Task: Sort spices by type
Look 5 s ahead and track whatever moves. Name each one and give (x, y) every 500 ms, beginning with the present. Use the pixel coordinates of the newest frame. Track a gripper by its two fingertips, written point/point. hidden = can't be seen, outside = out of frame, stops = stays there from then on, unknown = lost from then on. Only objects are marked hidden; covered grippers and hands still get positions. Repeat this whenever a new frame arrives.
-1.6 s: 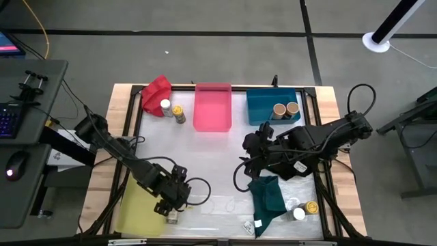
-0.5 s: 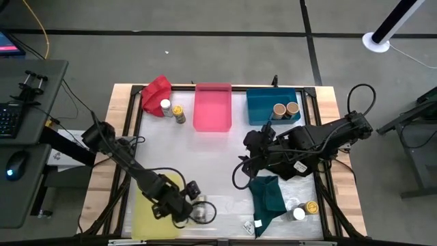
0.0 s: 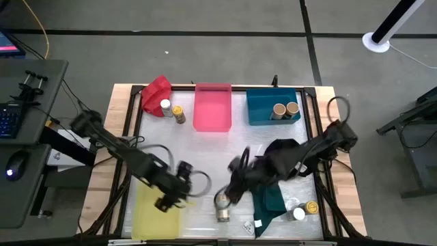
glass spice jar with tan lid: (223, 209) (236, 209) (247, 209) (246, 209) (245, 207) (241, 207) hidden hidden (217, 153) (211, 140) (205, 128)
robot's left gripper: (190, 183)/(181, 200) (179, 155)/(177, 174) (180, 152)/(179, 171) (181, 152)/(179, 171) (183, 151)/(181, 170) (186, 137)/(188, 154) (189, 123)/(191, 142) (211, 125)/(207, 144) (209, 132)/(201, 148) (194, 131)/(194, 149) (192, 127)/(193, 145)
robot's right gripper: (227, 192)/(235, 183) (233, 211)/(244, 208) (243, 206)/(255, 204) (241, 205)/(253, 202) (237, 201)/(249, 197) (229, 201)/(245, 196) (224, 189)/(233, 180) (217, 163)/(219, 150) (213, 157)/(216, 145) (200, 142)/(206, 131) (197, 129)/(204, 119)

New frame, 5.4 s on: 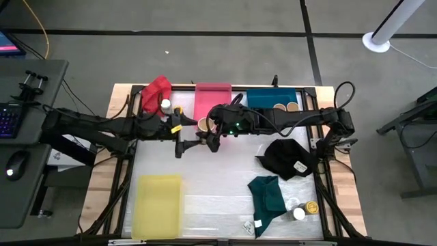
glass spice jar with tan lid: (204, 129) (202, 133) (201, 135) (198, 128) (200, 127) (206, 127) (210, 125) (212, 125) (222, 123) (236, 119) (251, 115)
robot's left gripper: (200, 123)/(202, 141) (209, 129)/(209, 147) (205, 133)/(205, 144) (201, 124)/(203, 136) (204, 122)/(204, 134) (210, 122)/(211, 133) (212, 121)/(214, 132) (217, 121)/(218, 131) (212, 117)/(214, 131) (187, 113)/(193, 124) (180, 100)/(189, 108)
robot's right gripper: (197, 132)/(202, 120) (196, 140)/(198, 127) (200, 137)/(203, 122) (209, 126)/(213, 113) (207, 122)/(213, 109) (207, 127)/(213, 113) (212, 128)/(217, 112) (211, 133)/(214, 116) (214, 128)/(216, 116) (249, 107)/(254, 96) (260, 106)/(269, 101)

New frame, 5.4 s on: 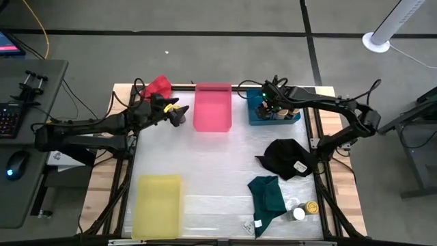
spice bottle with yellow cap: (179, 114) (179, 114) (179, 114) (179, 114) (179, 114) (179, 114) (180, 115) (180, 114) hidden (201, 92) (202, 93)
robot's left gripper: (179, 99)/(188, 106) (182, 101)/(190, 110) (173, 99)/(180, 109) (174, 98)/(183, 109) (178, 97)/(186, 108) (175, 106)/(184, 115) (174, 110)/(185, 118) (179, 111)/(185, 116) (188, 88)/(193, 93) (200, 87)/(205, 93) (199, 87)/(206, 95)
robot's right gripper: (261, 109)/(271, 105) (259, 113)/(273, 109) (260, 99)/(275, 94) (240, 116)/(253, 108) (240, 120)/(252, 110) (241, 120)/(251, 109) (241, 121)/(252, 109) (241, 121)/(252, 109) (241, 121)/(252, 109) (241, 117)/(253, 108) (240, 116)/(252, 107)

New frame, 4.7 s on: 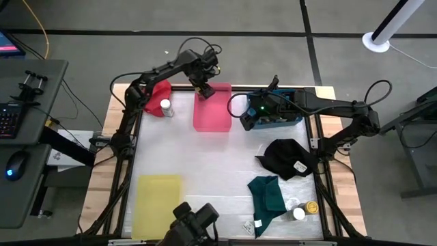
spice bottle with yellow cap: (308, 208) (308, 208) (308, 208) (308, 208) hidden hidden hidden hidden hidden hidden (236, 125)
robot's left gripper: (199, 88)/(204, 94) (200, 87)/(208, 96) (197, 69)/(207, 76) (207, 81)/(211, 90) (194, 94)/(195, 102) (190, 91)/(191, 99) (191, 93)/(192, 100) (192, 93)/(192, 100) (191, 92)/(192, 99) (184, 87)/(189, 93) (180, 92)/(186, 100)
robot's right gripper: (240, 116)/(253, 108) (240, 116)/(252, 107) (248, 123)/(259, 112) (291, 192)/(297, 175) (314, 219)/(313, 198) (310, 221)/(311, 202) (309, 214)/(310, 195) (306, 215)/(307, 196) (307, 208)/(308, 197) (294, 179)/(298, 168) (234, 117)/(240, 110)

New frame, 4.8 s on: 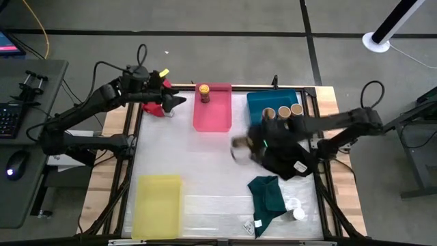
spice bottle with yellow cap: (242, 142) (227, 98) (221, 96) (222, 98) (222, 100) (224, 100) (224, 100) (224, 100) (221, 98) (217, 96) (215, 95)
robot's left gripper: (179, 91)/(186, 99) (180, 91)/(187, 100) (179, 87)/(187, 95) (185, 94)/(194, 102) (185, 94)/(194, 102) (181, 94)/(190, 103) (176, 91)/(185, 99) stops
robot's right gripper: (248, 146)/(251, 136) (228, 101)/(235, 97) (223, 97)/(229, 91) (225, 101)/(230, 95) (219, 98)/(226, 90) (231, 90)/(235, 83) (233, 100)/(233, 100) (231, 100)/(231, 100) (226, 98)/(226, 98) (222, 96)/(222, 96) (217, 93)/(217, 93)

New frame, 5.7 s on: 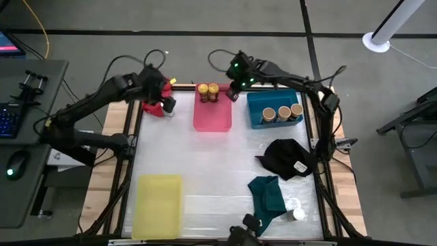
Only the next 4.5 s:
spice bottle with white cap: (167, 108) (167, 108) (167, 109) (169, 110) (178, 106) (172, 147) hidden hidden hidden hidden
robot's left gripper: (163, 98)/(174, 104) (160, 98)/(172, 101) (162, 105)/(174, 106) (166, 107)/(172, 108) (171, 98)/(176, 102) (173, 139)/(174, 147) (160, 181)/(159, 190) (173, 184)/(172, 192) (173, 182)/(171, 191) (172, 182)/(170, 197)
robot's right gripper: (229, 89)/(229, 89) (230, 97)/(230, 97) (229, 98)/(229, 98) (231, 98)/(231, 98) (245, 98)/(245, 98) (263, 115)/(263, 115) (262, 133)/(262, 133) stops

